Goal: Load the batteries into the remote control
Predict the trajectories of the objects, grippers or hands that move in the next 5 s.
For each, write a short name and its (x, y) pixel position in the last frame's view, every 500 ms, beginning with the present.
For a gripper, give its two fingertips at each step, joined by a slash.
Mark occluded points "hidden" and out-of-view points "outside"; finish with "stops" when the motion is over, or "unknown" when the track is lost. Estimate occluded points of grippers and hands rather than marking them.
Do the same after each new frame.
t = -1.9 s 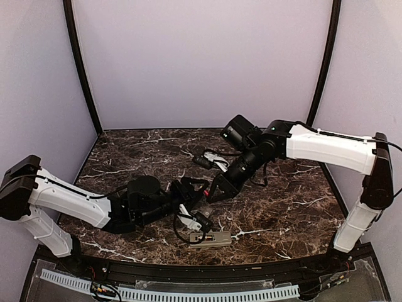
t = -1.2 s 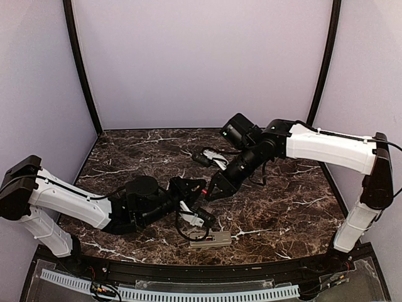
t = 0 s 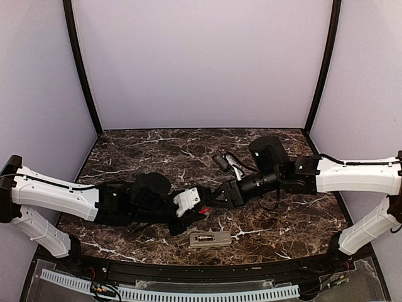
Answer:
red battery: (203, 210) (203, 211) (204, 213) (207, 223) (207, 232) (208, 239) stops
robot's left gripper: (204, 214)/(205, 217) (203, 214)/(204, 217) (202, 215)/(203, 218) (191, 219)/(196, 243) (187, 237)/(190, 249) (191, 245)/(193, 253) (193, 250)/(194, 258) (195, 249)/(197, 257) (195, 247)/(196, 255) (194, 246)/(196, 255) (192, 235)/(195, 255)
robot's right gripper: (206, 203)/(211, 201) (204, 211)/(207, 210) (204, 212)/(204, 212) (211, 225)/(212, 225) (210, 232)/(211, 232) (209, 238)/(211, 238) (209, 239)/(211, 239) (206, 243)/(211, 242) (210, 240)/(214, 239) (207, 237)/(213, 235) (215, 234)/(218, 233)

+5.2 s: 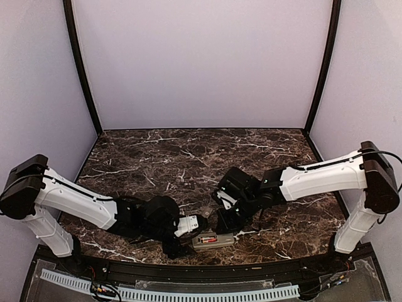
robot's left gripper: (190, 232)/(194, 253) (193, 237)/(196, 251) (195, 238)/(197, 251) (195, 239)/(197, 251) (195, 238)/(197, 251) (187, 223)/(193, 244) (174, 201)/(186, 218) (160, 185)/(178, 198) (158, 184)/(177, 197) (159, 186)/(177, 199) (160, 187)/(177, 200)
robot's right gripper: (217, 233)/(219, 232) (215, 237)/(217, 237) (215, 238)/(216, 238) (216, 240)/(216, 240) (215, 234)/(219, 233) (205, 234)/(205, 234) (209, 236)/(209, 236) (196, 207)/(204, 202) (198, 220)/(202, 215) (201, 221)/(205, 217) (202, 219)/(202, 219)

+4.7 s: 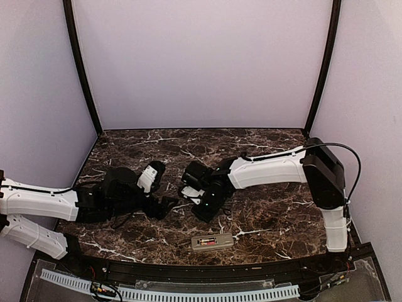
grey battery cover: hidden hidden hidden hidden hidden hidden hidden (197, 184) (193, 176) (191, 172) (190, 172)
robot's left gripper: (159, 186)/(177, 200) (160, 187)/(177, 201) (153, 181)/(172, 194) (152, 180)/(171, 193) (152, 180)/(171, 193) (152, 180)/(171, 193) (155, 181)/(172, 196) (161, 179)/(175, 202) (182, 165)/(196, 192) (192, 164)/(200, 180) (194, 168)/(198, 176)
robot's right gripper: (201, 219)/(202, 218) (202, 220)/(204, 217) (195, 217)/(198, 213) (196, 219)/(199, 215) (198, 219)/(199, 217) (198, 219)/(199, 217) (198, 218)/(198, 218) (197, 189)/(197, 189) (191, 174)/(191, 174) stops

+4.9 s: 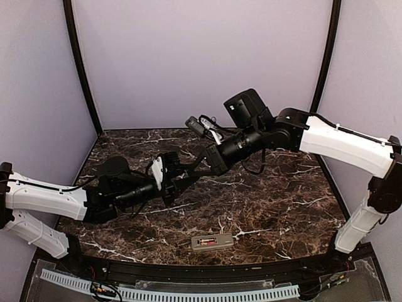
grey battery cover: (190, 172) (190, 171) (189, 171) (192, 163) (194, 155) (197, 147) (199, 148) (197, 148) (192, 150) hidden hidden
robot's left gripper: (194, 167)/(199, 177) (195, 168)/(198, 175) (194, 168)/(197, 175) (192, 148)/(195, 152) (194, 145)/(196, 148) (195, 140)/(197, 143) (195, 140)/(197, 143) (195, 140)/(197, 143) (180, 135)/(196, 158) (184, 165)/(189, 197) (200, 194)/(199, 217)
robot's right gripper: (189, 174)/(189, 174) (188, 173)/(188, 173) (190, 164)/(195, 160) (204, 171)/(209, 156) (197, 157)/(200, 147) (195, 151)/(196, 149) (194, 153)/(195, 149) (194, 153)/(194, 152) (197, 160)/(197, 159) (207, 202)/(207, 202) (206, 210)/(206, 210)

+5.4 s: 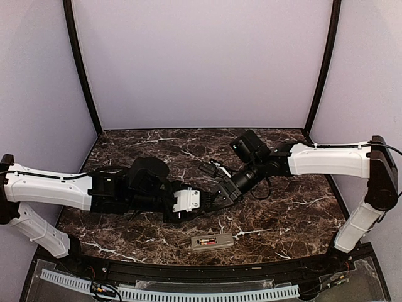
grey battery cover: hidden hidden hidden hidden (206, 231) (207, 234) (209, 239) (208, 239) (209, 239) (209, 239) (205, 243)
robot's left gripper: (203, 199)/(203, 214) (203, 201)/(203, 210) (202, 202)/(201, 214) (201, 204)/(201, 212) (201, 221)/(202, 228) (205, 240)/(205, 246) stops
robot's right gripper: (206, 210)/(206, 210) (206, 210)/(206, 210) (206, 211)/(206, 211) (205, 210)/(207, 211) (217, 217)/(222, 219) (222, 223)/(228, 226) (223, 225)/(229, 226) (225, 224)/(233, 225) (228, 226)/(236, 226) (225, 225)/(232, 226) (225, 226)/(232, 227)

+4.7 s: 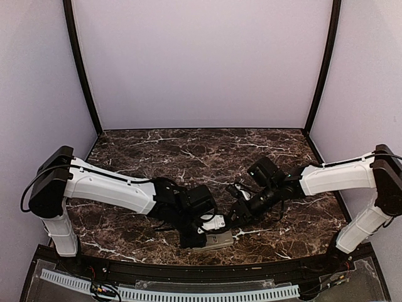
grey battery cover: (209, 239) (202, 247) (200, 255) (202, 262) (201, 262) (200, 263) hidden hidden hidden hidden hidden
robot's left gripper: (202, 240)/(203, 247) (203, 239)/(204, 247) (205, 239)/(206, 249) (205, 231)/(207, 243) (182, 202)/(193, 217) (150, 198)/(168, 210) (147, 202)/(165, 214) (149, 203)/(166, 216) (149, 204)/(166, 217) (149, 204)/(166, 217) (148, 202)/(165, 214)
robot's right gripper: (224, 225)/(232, 226) (225, 226)/(232, 227) (224, 227)/(232, 228) (219, 218)/(226, 218) (210, 226)/(216, 218) (198, 277)/(196, 262) (196, 276)/(193, 261) (197, 274)/(195, 260) (195, 267)/(194, 260) (196, 267)/(195, 261) (189, 246)/(188, 241)

